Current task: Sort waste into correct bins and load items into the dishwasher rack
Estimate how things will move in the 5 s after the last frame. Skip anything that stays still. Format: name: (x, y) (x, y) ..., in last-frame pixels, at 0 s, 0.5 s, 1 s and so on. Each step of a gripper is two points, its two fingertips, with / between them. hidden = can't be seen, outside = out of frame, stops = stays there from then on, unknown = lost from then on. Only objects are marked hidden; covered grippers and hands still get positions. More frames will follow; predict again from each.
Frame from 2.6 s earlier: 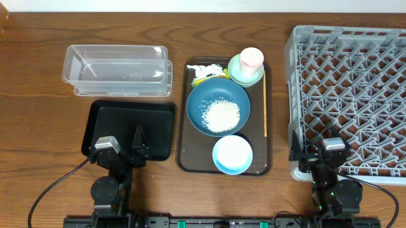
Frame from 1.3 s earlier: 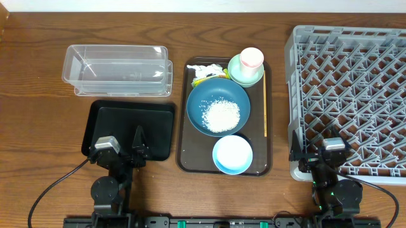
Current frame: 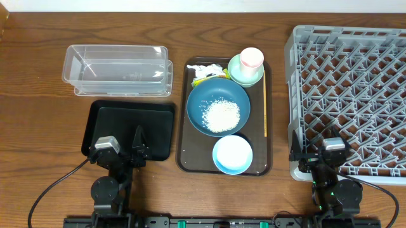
left gripper: (103, 129)/(140, 126) (103, 129)/(140, 126) (103, 129)/(140, 126) (103, 129)/(140, 126) (114, 128)/(145, 129) (141, 128)/(159, 137) (153, 126)/(170, 135) (167, 108)/(183, 123) (166, 87)/(177, 105) (150, 73)/(156, 83) (161, 77)/(165, 92)

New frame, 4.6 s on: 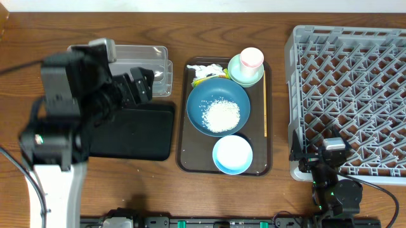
left gripper: (147, 70)/(152, 79) (167, 81)/(171, 99) (185, 94)/(186, 117) (194, 97)/(192, 120) (201, 99)/(197, 122) (212, 106)/(213, 126) (225, 117)/(236, 131) (237, 127)/(253, 137) (241, 128)/(257, 139) (245, 122)/(261, 133) (247, 114)/(265, 124)

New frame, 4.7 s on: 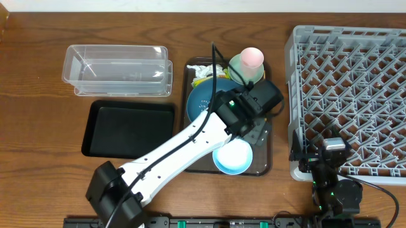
large dark blue bowl: (218, 107) (218, 107) (218, 107) (218, 107) (218, 107) (218, 107) (217, 107) (215, 104) (205, 103) (186, 107) (170, 112)
white rice: (221, 116) (221, 116) (221, 116) (221, 116) (221, 116) (221, 116) (220, 115) (217, 113) (203, 114) (178, 120) (156, 126)
left gripper: (247, 120)/(263, 130) (247, 110)/(266, 120) (245, 109)/(265, 119) (244, 108)/(264, 118) (244, 107)/(262, 117) (244, 109)/(254, 115) (245, 110)/(249, 113) (243, 107)/(247, 111) (235, 105)/(240, 108) (213, 101)/(217, 105) (191, 98)/(196, 101)

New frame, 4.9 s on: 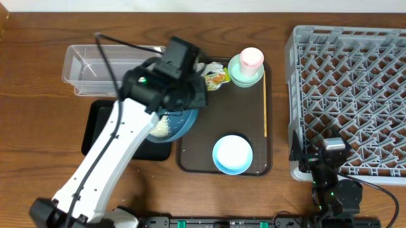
large dark blue bowl: (171, 111) (166, 115) (168, 115) (161, 117) (153, 117) (144, 113) (136, 112) (128, 112) (127, 113) (138, 114) (175, 104)
white rice: (156, 125) (156, 129) (162, 126) (151, 129) (141, 131) (138, 131) (137, 131) (136, 131) stops
left gripper: (193, 98)/(197, 101) (184, 99)/(188, 102) (182, 99)/(187, 101) (168, 98)/(172, 100) (154, 96)/(158, 98) (142, 91)/(145, 93) (129, 92)/(132, 94) (117, 92)/(119, 94) (116, 94)/(119, 96) (130, 97)/(133, 99) (189, 98)/(193, 101)

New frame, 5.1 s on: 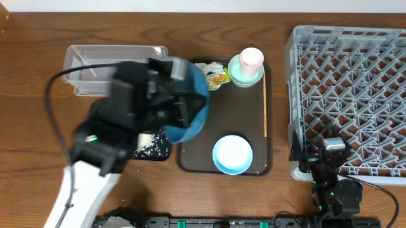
large dark blue bowl: (184, 102) (216, 96) (216, 101) (214, 104) stops
left gripper: (203, 98)/(207, 101) (241, 103)/(246, 106) (242, 108)/(246, 111) (239, 107)/(251, 115) (237, 105)/(252, 114) (232, 111)/(247, 119) (227, 116)/(242, 124) (222, 122)/(237, 129) stops

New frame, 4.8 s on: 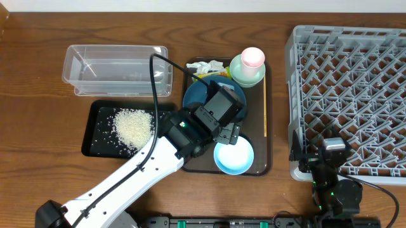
left gripper: (222, 122)/(237, 129) (222, 122)/(237, 129) (222, 122)/(237, 129) (222, 122)/(237, 129) (222, 122)/(237, 129) (224, 125)/(239, 132) (226, 130)/(242, 137) (226, 130)/(242, 137) (227, 131)/(243, 139) (229, 133)/(244, 141) (229, 134)/(245, 141)

